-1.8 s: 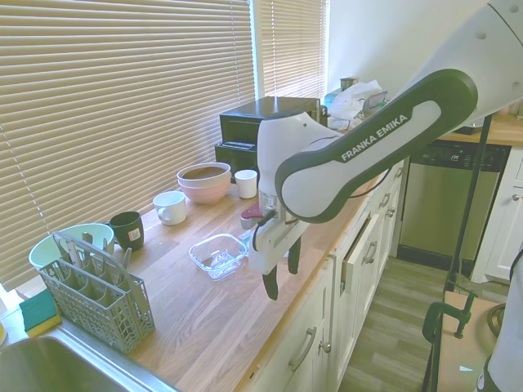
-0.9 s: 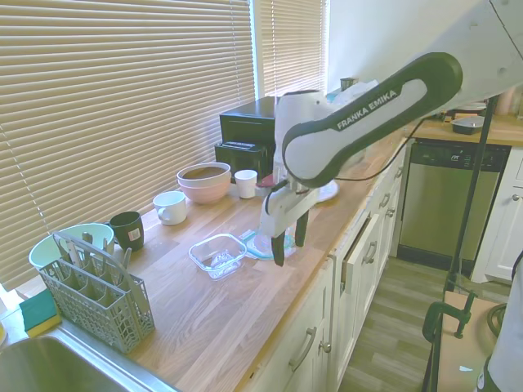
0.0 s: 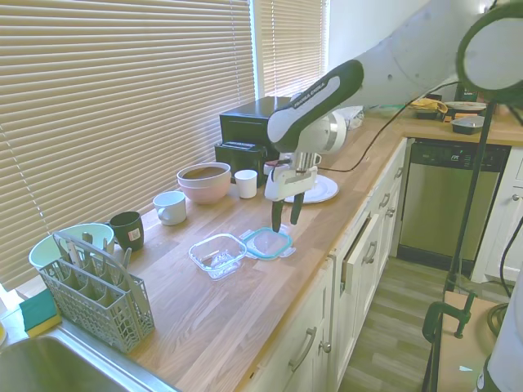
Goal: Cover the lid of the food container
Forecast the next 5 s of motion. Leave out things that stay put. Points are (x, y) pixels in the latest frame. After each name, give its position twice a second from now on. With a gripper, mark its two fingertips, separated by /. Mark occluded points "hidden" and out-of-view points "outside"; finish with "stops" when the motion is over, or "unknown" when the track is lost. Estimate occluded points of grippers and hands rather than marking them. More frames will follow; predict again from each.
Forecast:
gripper: (292, 224)/(276, 231) (285, 223)/(270, 229) (281, 227)/(267, 231) (281, 229)/(267, 233) (281, 233)/(267, 237) (282, 234)/(267, 237) (283, 236)/(272, 238) (282, 237)/(277, 238) (280, 237)/(280, 237) (283, 227)/(283, 227) (278, 214)/(278, 214)

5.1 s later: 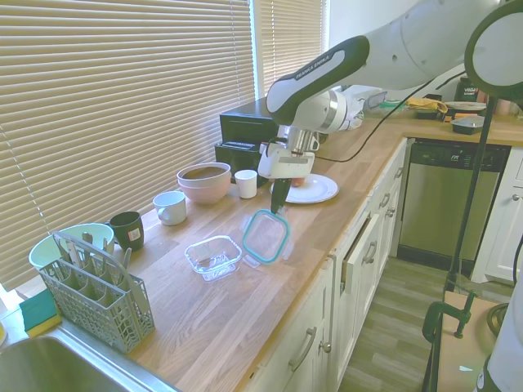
clear lid with teal rim: (266, 236) (260, 228) (255, 220) (246, 219) (238, 219) (232, 222) (228, 225) (224, 227) (221, 233) (211, 237) (205, 244)
clear glass food container: (213, 258) (213, 258) (213, 258) (213, 258) (213, 258) (213, 258) (213, 258) (212, 258) (212, 259) (206, 262) (202, 264)
gripper: (275, 212)/(275, 212) (268, 205)/(268, 205) (258, 195)/(258, 195) (246, 192)/(246, 192) (234, 195)/(234, 195) (221, 203)/(221, 203) (223, 205)/(223, 205) (215, 203)/(215, 203) (201, 214)/(201, 214) (188, 220)/(188, 220) (179, 234)/(179, 234)

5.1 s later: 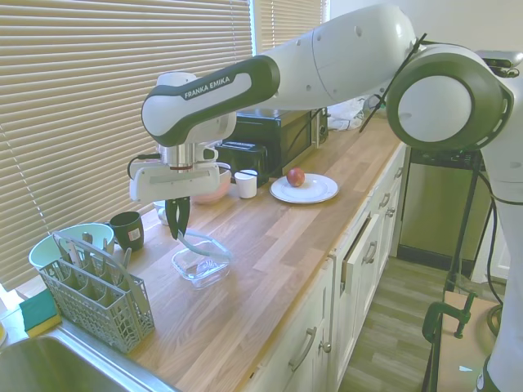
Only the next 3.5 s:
gripper: (178, 236)/(178, 236) (175, 246)/(175, 246) (172, 251)/(172, 251) (172, 252)/(172, 252) (175, 252)/(170, 253) (185, 247)/(168, 253) (198, 242)/(169, 251) (204, 232)/(175, 241)

